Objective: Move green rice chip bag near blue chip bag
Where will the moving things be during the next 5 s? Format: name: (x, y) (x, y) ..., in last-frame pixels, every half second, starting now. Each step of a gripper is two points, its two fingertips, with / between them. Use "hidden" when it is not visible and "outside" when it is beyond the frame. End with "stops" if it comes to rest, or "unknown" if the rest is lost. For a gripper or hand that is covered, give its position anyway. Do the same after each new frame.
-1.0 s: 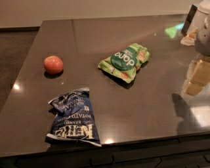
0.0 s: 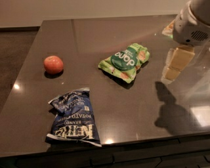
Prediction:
green rice chip bag: (125, 63) (125, 63) (125, 63) (125, 63) (125, 63) (125, 62) (121, 62) (114, 63) (106, 67) (101, 76) (96, 83)
robot gripper: (165, 82)/(163, 33) (154, 77)/(149, 35) (143, 72)/(135, 36) (136, 69)/(125, 39) (135, 69)/(121, 44) (132, 65)/(123, 48) (126, 63)/(120, 50) (120, 63)/(114, 52) (114, 67)/(108, 56) (109, 76)/(103, 64) (106, 80)/(99, 67)

